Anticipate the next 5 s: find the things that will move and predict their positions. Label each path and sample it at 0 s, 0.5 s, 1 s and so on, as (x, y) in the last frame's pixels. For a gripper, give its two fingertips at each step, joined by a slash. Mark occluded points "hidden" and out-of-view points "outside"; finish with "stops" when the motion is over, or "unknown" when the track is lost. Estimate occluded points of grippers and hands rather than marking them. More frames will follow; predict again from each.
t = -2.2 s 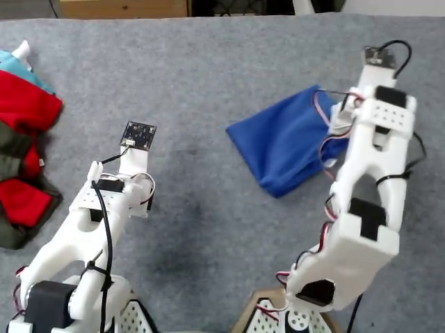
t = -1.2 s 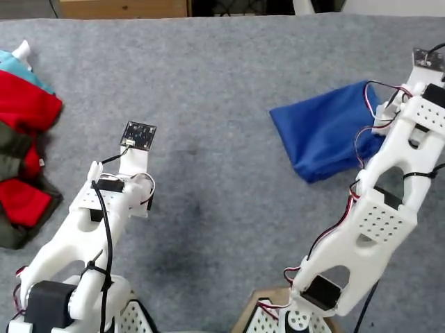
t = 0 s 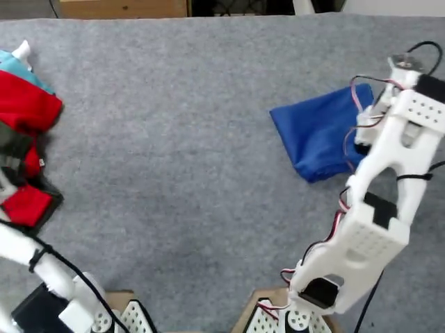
olive printed T-shirt: (18, 187) (18, 187) (18, 187) (18, 186) (18, 185) (21, 166) (52, 159) (59, 162) (59, 166) (59, 170) (54, 165)
red garment: (24, 142) (24, 142) (24, 142) (24, 142) (24, 142) (32, 127) (68, 138) (82, 146) (89, 150) (96, 154) (97, 155)
white garment: (19, 59) (19, 59) (19, 59) (19, 59) (19, 59) (16, 57) (23, 89) (32, 101) (42, 107) (52, 112) (53, 113)
turquoise garment: (19, 72) (19, 72) (19, 72) (19, 72) (19, 72) (21, 71) (20, 72) (22, 71) (26, 70) (29, 69) (29, 66)
left gripper: (22, 186)/(6, 189) outside outside outside (7, 173)/(1, 178) (25, 141)/(18, 144) (103, 155)/(95, 156) outside outside outside outside
right gripper: (359, 151)/(375, 154) (317, 173)/(337, 175) (320, 179)/(337, 182) (317, 186)/(333, 189) (314, 193)/(329, 196) (312, 196)/(327, 198) (303, 198)/(318, 200) (239, 186)/(252, 185) (162, 170)/(172, 166) (85, 154)/(92, 148) (73, 140)/(80, 134)

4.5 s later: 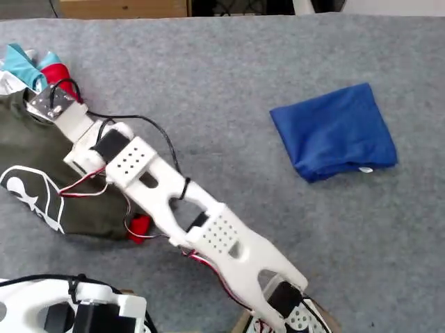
olive printed T-shirt: (59, 170) (54, 165) (49, 160) (50, 128) (43, 111) (138, 113) (233, 114) (244, 141) (235, 174) (231, 180) (223, 176)
red garment: (96, 154) (97, 155) (97, 155) (97, 155) (97, 155) (100, 157) (102, 159) (88, 160) (70, 161) (40, 152) (19, 146)
white garment: (52, 112) (53, 113) (54, 114) hidden hidden hidden (67, 121) (57, 123) (45, 125) (26, 133) (11, 151)
turquoise garment: (29, 69) (29, 66) (29, 64) hidden hidden hidden (60, 68) (56, 68) (52, 68) (44, 76) (39, 82)
left gripper: outside outside outside outside outside outside (88, 160)/(43, 173) (61, 153)/(31, 163) (28, 146)/(16, 151) outside outside
right gripper: (85, 154)/(92, 148) (73, 140)/(80, 134) (61, 126)/(67, 121) (33, 90)/(40, 84) (19, 50)/(28, 43) (140, 39)/(149, 34) (261, 29)/(271, 25) (273, 102)/(282, 100) (258, 197)/(267, 195) (246, 213)/(254, 210) (203, 195)/(211, 190)

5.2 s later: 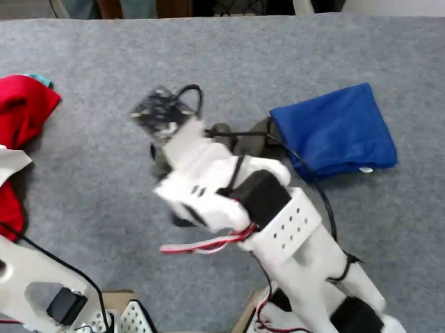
olive printed T-shirt: (217, 172) (70, 177) (159, 173) (178, 189) (197, 205) (205, 212) (205, 212) (205, 212) (205, 212) (205, 211) (209, 200)
right gripper: (168, 179)/(175, 173) (64, 117)/(73, 110) (218, 105)/(227, 103) (257, 156)/(265, 154) (295, 206)/(303, 204) (253, 198)/(268, 193) (172, 166)/(193, 156) (140, 160)/(162, 146) (142, 161)/(157, 151) (148, 159)/(155, 153) (173, 123)/(181, 118)

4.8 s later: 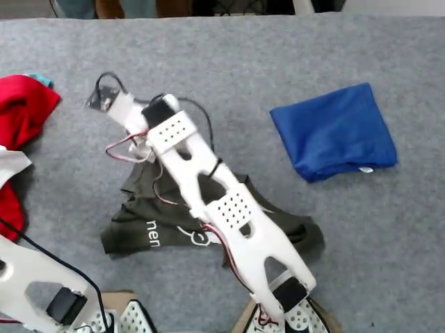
olive printed T-shirt: (206, 211) (214, 183) (241, 179) (254, 185) (252, 190) (233, 198) (203, 210) (179, 219) stops
left gripper: outside (19, 160)/(1, 170) (90, 145)/(60, 155) (171, 149)/(137, 151) (182, 179)/(164, 177) (149, 205)/(141, 204) (118, 224)/(110, 225) (90, 236)/(75, 240) (115, 192)/(86, 200) (161, 144)/(132, 154) (174, 154)/(146, 161)
right gripper: (149, 154)/(156, 148) (209, 77)/(218, 73) (298, 85)/(306, 85) (327, 116)/(335, 117) (322, 128)/(330, 130) (318, 134)/(325, 135) (311, 145)/(318, 143) (305, 153)/(312, 150) stops

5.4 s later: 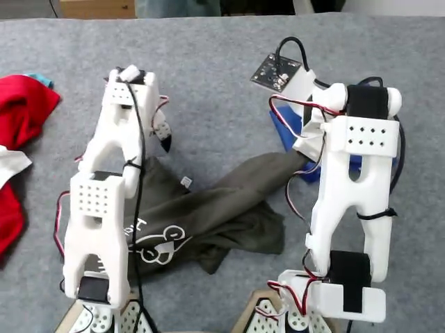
olive printed T-shirt: (182, 219) (182, 219) (182, 218) (194, 183) (215, 126) (241, 131) (222, 141) (191, 149) (194, 159) (197, 169) (198, 175)
left gripper: (168, 152)/(140, 160) (168, 165)/(143, 166) (162, 164)/(148, 164) (109, 133)/(103, 133) (30, 83)/(23, 82) (8, 153)/(1, 153) (24, 136)/(17, 137) (45, 90)/(38, 92) (69, 119)/(61, 120) (92, 148)/(84, 149) (110, 181)/(102, 182)
right gripper: (303, 154)/(309, 151) (303, 154)/(309, 151) (303, 154)/(309, 150) (315, 103)/(324, 100) (336, 19)/(351, 17) (403, 3)/(419, 0) (346, 6)/(359, 3) (254, 11)/(264, 7) (256, 56)/(264, 53) (257, 102)/(265, 99) (261, 149)/(269, 146)

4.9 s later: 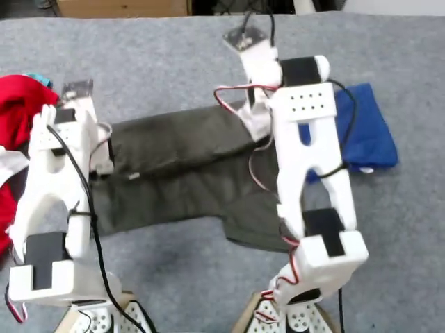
left gripper: (108, 173)/(100, 175) (112, 204)/(104, 205) (106, 211)/(99, 212) (108, 219)/(101, 220) (102, 211)/(81, 217) (102, 206)/(84, 211) (109, 215)/(96, 220) (102, 216)/(92, 219) (96, 216)/(88, 218) stops
right gripper: (258, 137)/(266, 135) (277, 185)/(285, 183) (298, 199)/(306, 197) (297, 211)/(305, 208) (288, 208)/(301, 203) (267, 199)/(283, 194) (252, 199)/(268, 194) (252, 196)/(268, 191) (252, 193)/(268, 187) (242, 216)/(260, 210) (238, 240)/(256, 233)

